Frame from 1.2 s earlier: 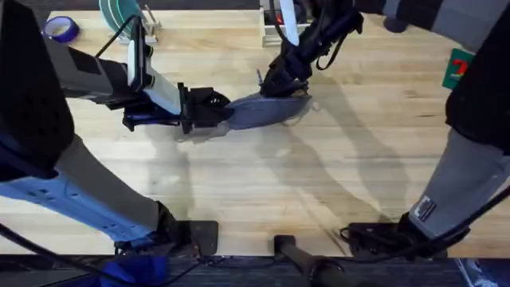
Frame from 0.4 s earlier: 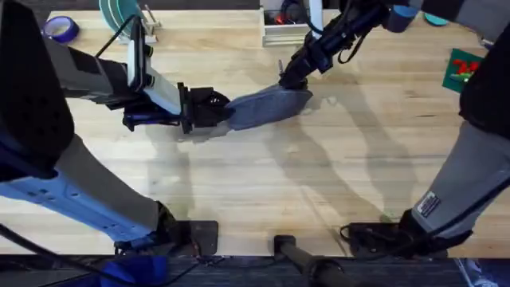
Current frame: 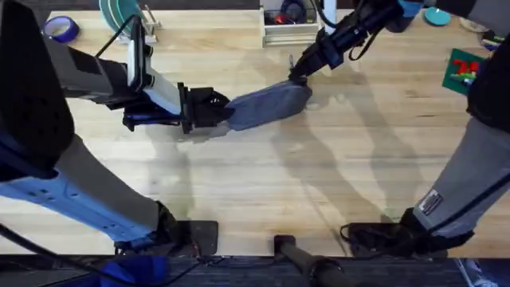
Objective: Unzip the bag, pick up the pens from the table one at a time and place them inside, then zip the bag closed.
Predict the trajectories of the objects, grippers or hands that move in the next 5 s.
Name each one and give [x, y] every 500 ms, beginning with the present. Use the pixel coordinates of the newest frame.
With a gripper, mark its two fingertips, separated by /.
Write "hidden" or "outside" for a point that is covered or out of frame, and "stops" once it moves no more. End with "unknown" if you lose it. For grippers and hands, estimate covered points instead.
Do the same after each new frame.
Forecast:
robot's left gripper: [233, 106]/[233, 107] [233, 106]/[233, 106] [233, 106]/[233, 106] [233, 106]/[233, 106] [233, 106]/[233, 106] [233, 106]/[233, 106] [233, 106]/[233, 106] [233, 106]/[233, 106] [233, 106]/[233, 106] [230, 90]/[236, 122] [225, 92]/[232, 121]
robot's right gripper: [291, 74]/[291, 74] [306, 75]/[306, 75] [308, 76]/[308, 76] [310, 77]/[310, 77] [313, 79]/[313, 79] [314, 80]/[314, 79] [314, 85]/[314, 85] [316, 85]/[316, 85] [321, 96]/[333, 80] [322, 92]/[335, 74] [329, 82]/[344, 63]

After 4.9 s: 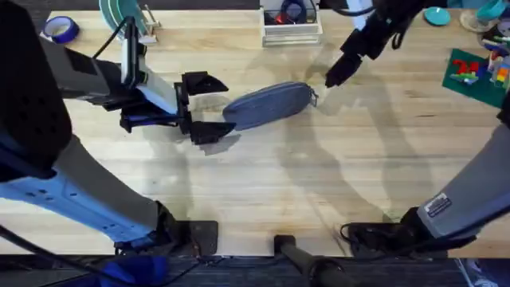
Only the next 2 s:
robot's left gripper: [228, 90]/[234, 121] [216, 85]/[221, 116] [203, 90]/[215, 123] [188, 113]/[215, 154] [186, 117]/[215, 159]
robot's right gripper: [327, 83]/[341, 64] [335, 76]/[353, 54] [359, 76]/[385, 52] [392, 91]/[427, 64] [414, 114]/[455, 79]

